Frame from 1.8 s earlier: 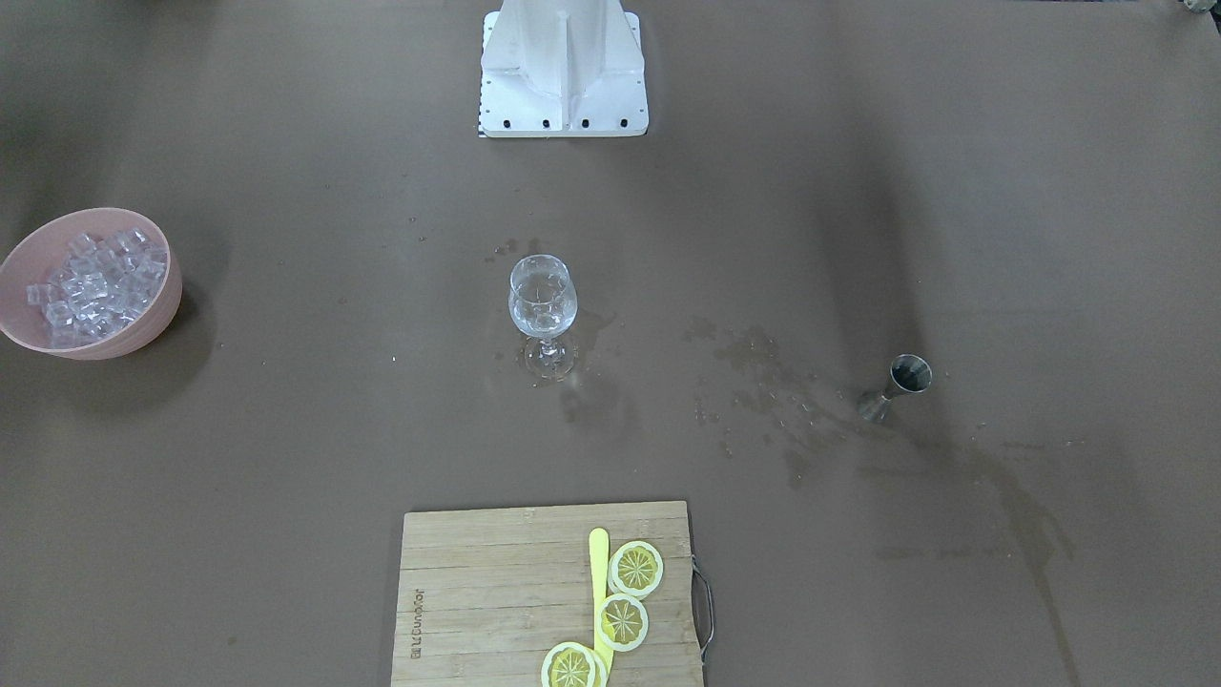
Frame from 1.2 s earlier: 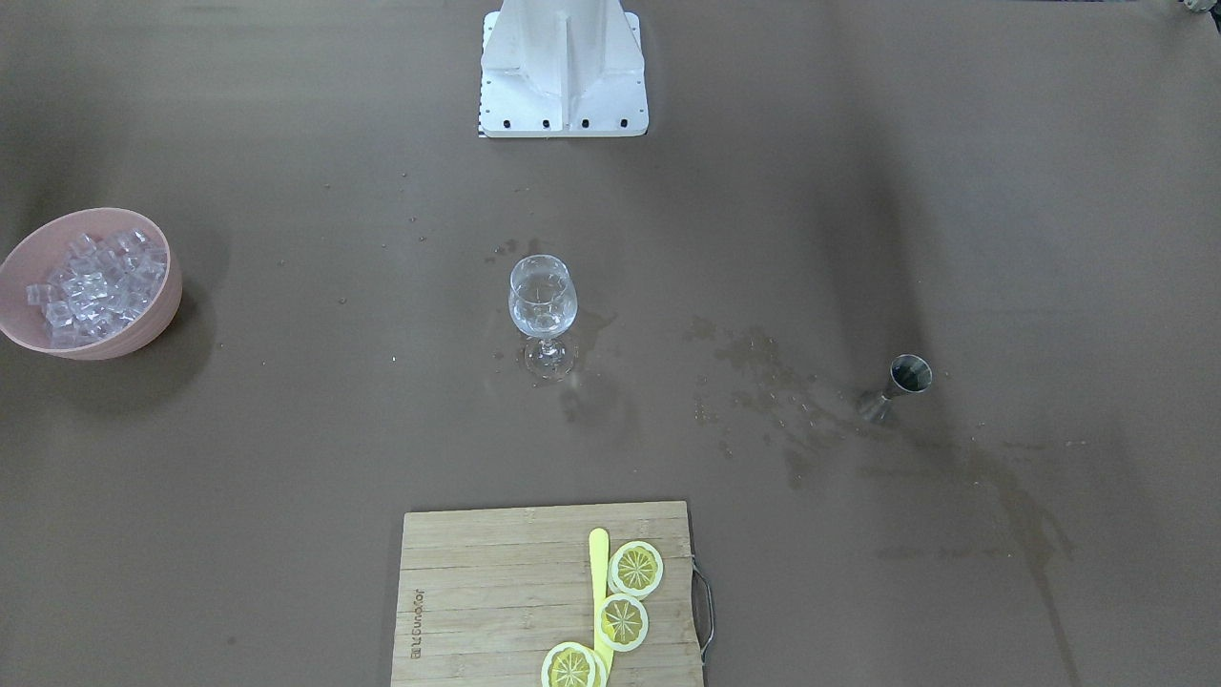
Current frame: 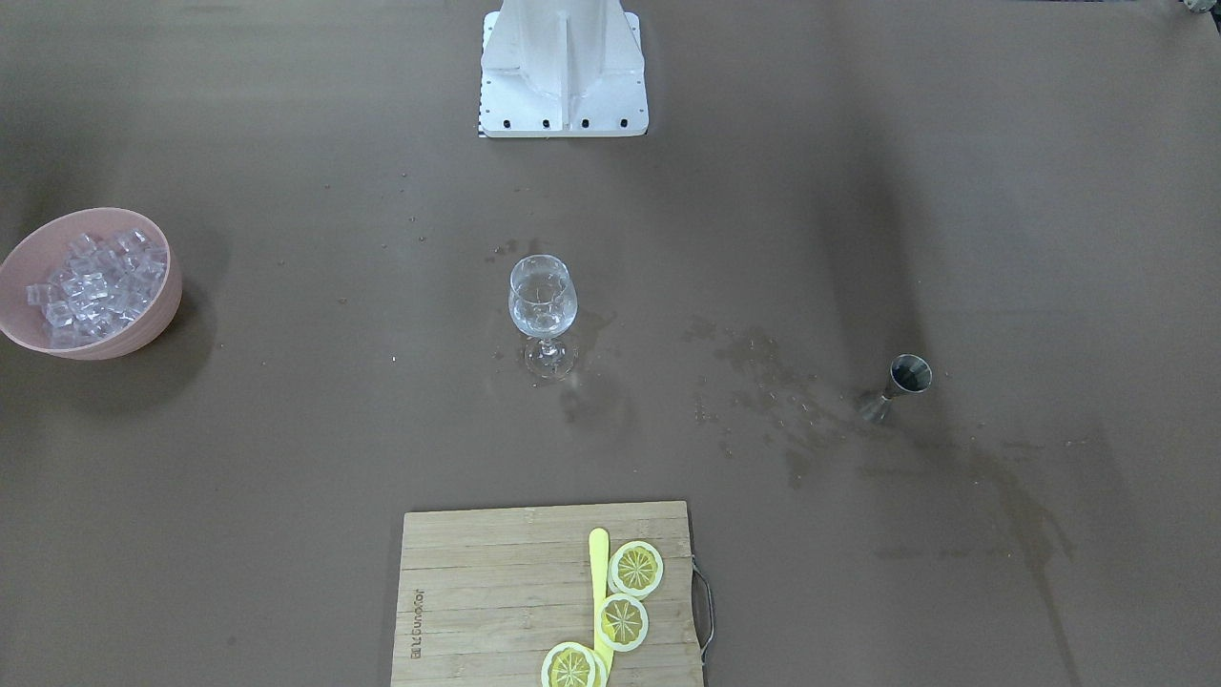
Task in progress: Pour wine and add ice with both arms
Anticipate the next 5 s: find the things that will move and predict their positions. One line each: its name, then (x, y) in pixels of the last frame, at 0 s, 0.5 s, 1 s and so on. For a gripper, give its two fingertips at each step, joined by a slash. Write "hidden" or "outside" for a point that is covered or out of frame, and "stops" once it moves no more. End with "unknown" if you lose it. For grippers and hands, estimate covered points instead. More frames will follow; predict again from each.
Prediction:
robot's left gripper: outside outside outside outside outside outside/(1176, 266) (1107, 308)/(1027, 302) (1001, 310)/(925, 309) (989, 304)/(919, 306) (934, 311)/(867, 316) (932, 327)/(864, 335)

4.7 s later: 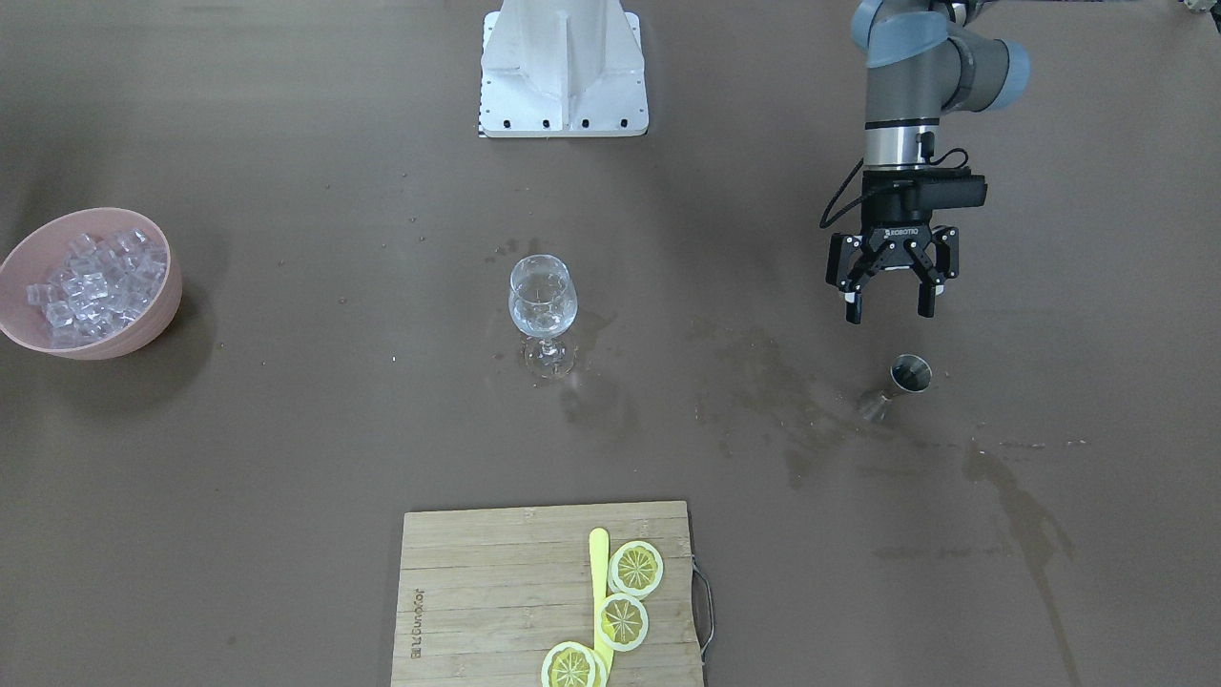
robot's left gripper: (924, 317)/(857, 323) (938, 334)/(871, 343) (936, 351)/(871, 359) (932, 362)/(867, 371) (921, 373)/(856, 383) (917, 382)/(853, 393) (919, 386)/(855, 396) (916, 389)/(860, 399) stops

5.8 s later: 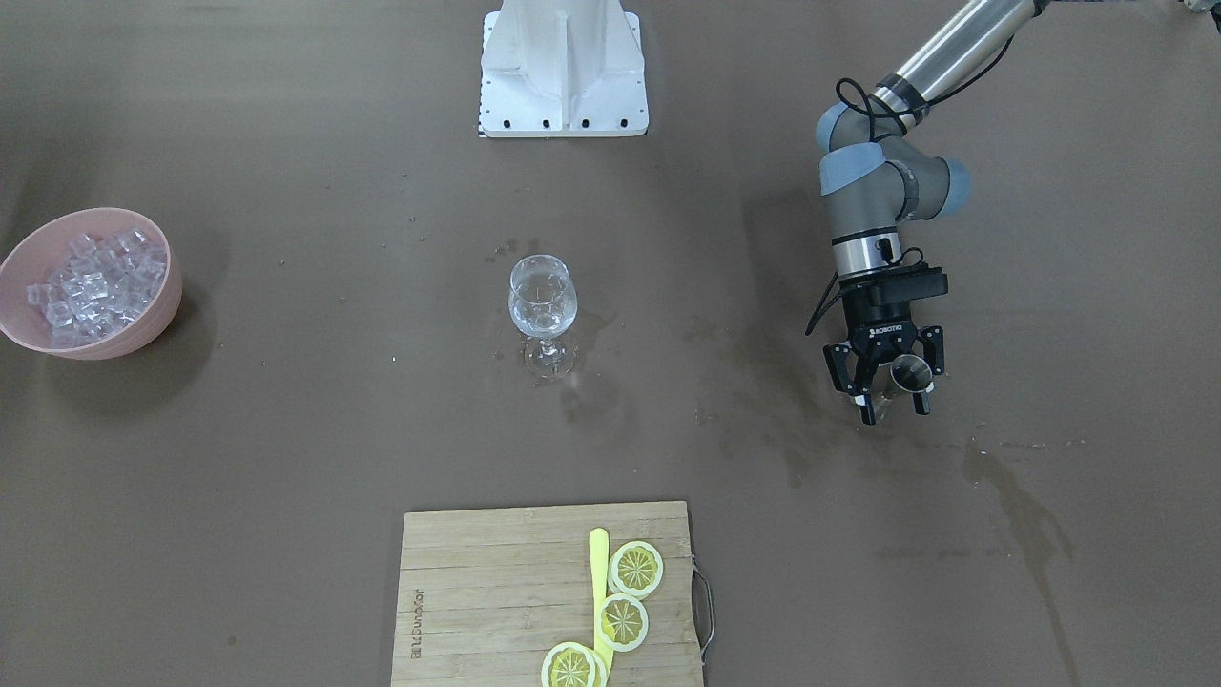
steel jigger: (899, 385) (899, 385) (899, 385) (899, 385) (896, 382) (882, 356) (867, 331) (832, 303) (785, 274) (735, 254) (684, 233)
robot's left gripper: (923, 414)/(873, 424) (924, 415)/(874, 425) (919, 412)/(870, 421) (919, 410)/(870, 419) (913, 414)/(877, 420) (898, 409)/(883, 411) (878, 379)/(861, 379) (829, 350)/(810, 348) (783, 334)/(763, 330) (747, 319)/(728, 315) (691, 292)/(674, 288)

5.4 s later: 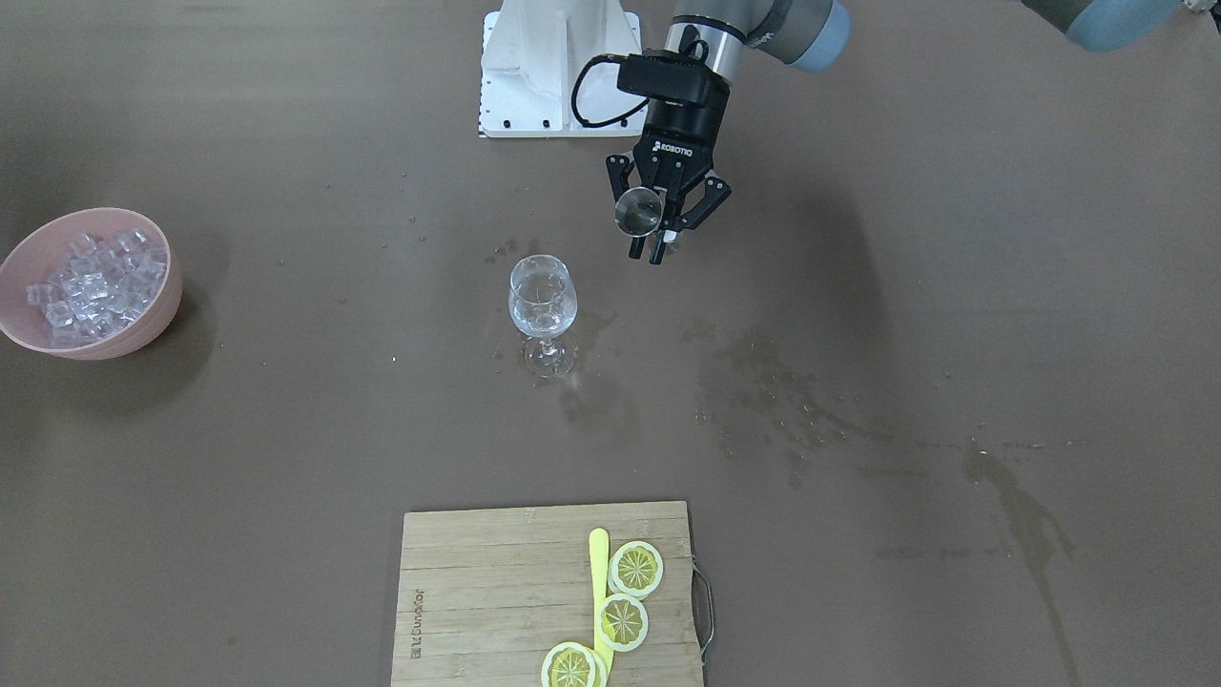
steel jigger: (647, 218) (617, 208) (589, 199) (588, 206) (586, 213) (586, 217) (580, 220) (575, 223) (580, 219) (585, 216) (584, 206)
robot's left gripper: (654, 268)/(638, 263) (612, 241)/(597, 236) (603, 239)/(589, 234) (608, 245)/(594, 240) (608, 250)/(593, 245) (603, 248)/(588, 243) (609, 244)/(595, 240) (599, 255)/(585, 250) (609, 261)/(596, 257) (612, 247)/(598, 244) (607, 232)/(594, 229)

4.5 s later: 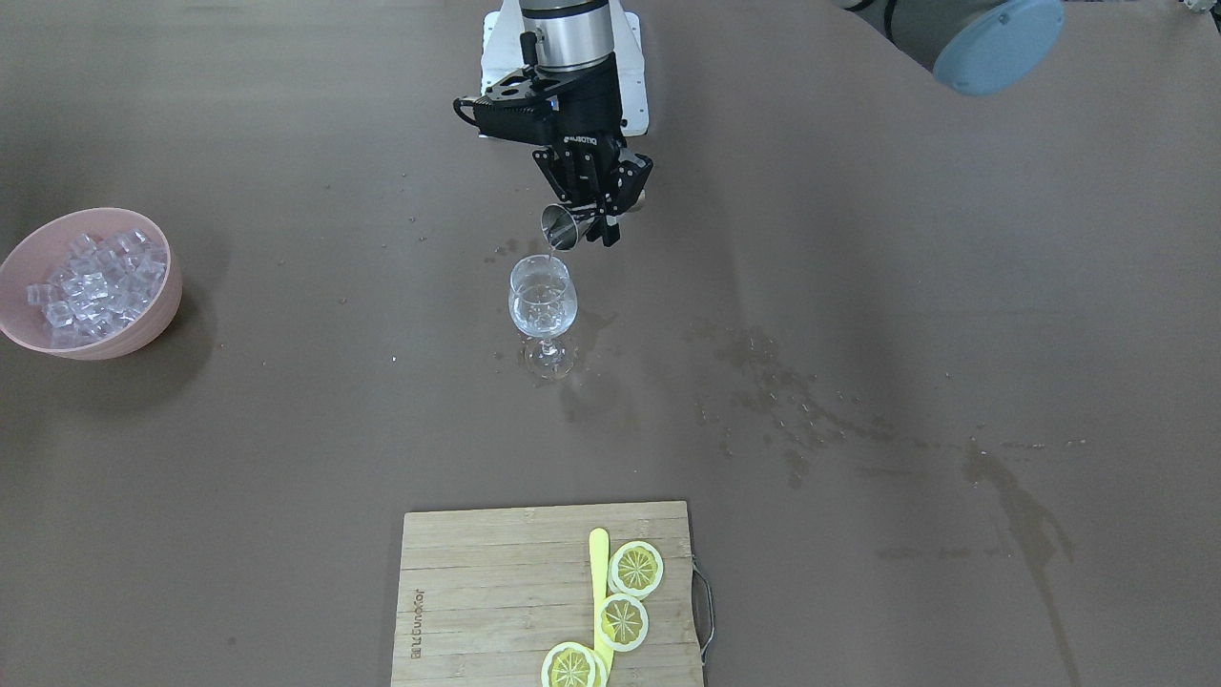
steel jigger: (586, 216) (583, 206) (581, 196) (579, 191) (578, 192) (577, 193) (594, 195) (618, 202) (696, 250) (766, 294) (801, 322)
robot's left gripper: (611, 245)/(598, 242) (608, 231)/(594, 228) (613, 217)/(600, 215) (607, 217)/(595, 215) (614, 218)/(602, 216) (611, 214)/(599, 212) (618, 213)/(604, 211) (662, 252)/(644, 248) (726, 306)/(707, 301) (770, 350)/(752, 345) (812, 381)/(796, 376)

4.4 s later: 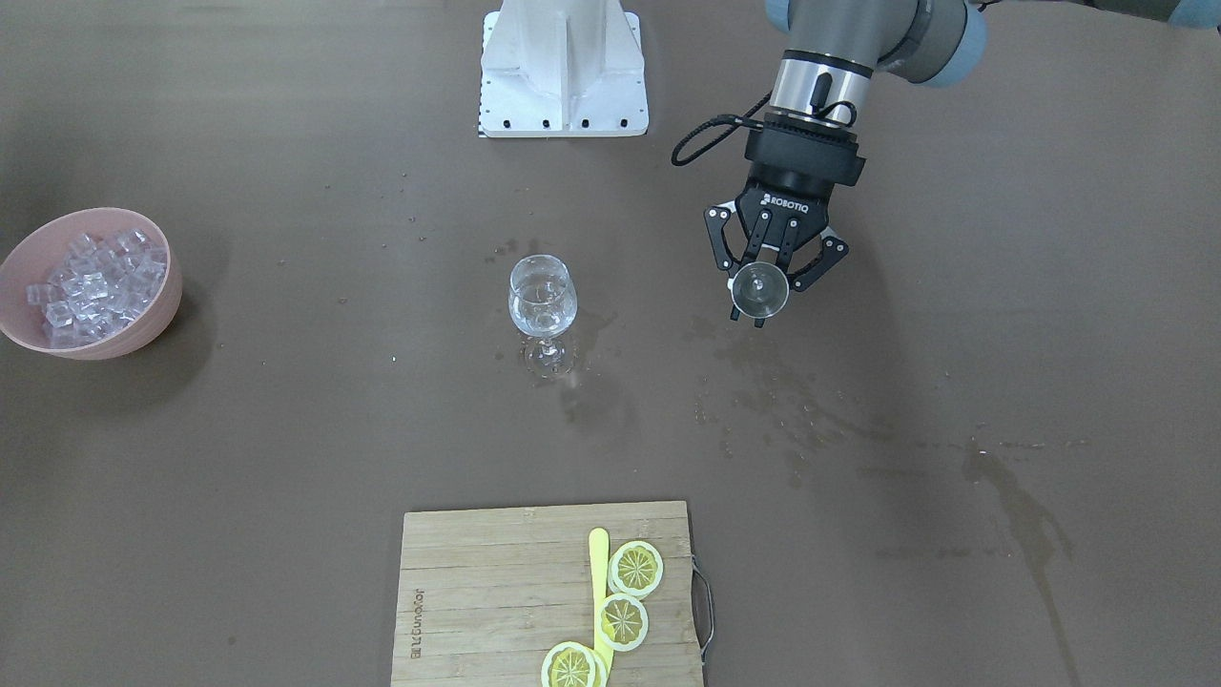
steel jigger: (759, 288) (794, 317) (829, 345) (840, 359) (830, 359) (821, 359) (829, 362) (838, 365) (845, 366) stops
robot's left gripper: (763, 339)/(744, 334) (807, 377)/(790, 371) (831, 399)/(815, 394) (814, 391)/(798, 387) (813, 394)/(797, 391) (814, 399)/(798, 397) (820, 403)/(804, 402) (832, 404)/(816, 404) (846, 405)/(830, 407) stops

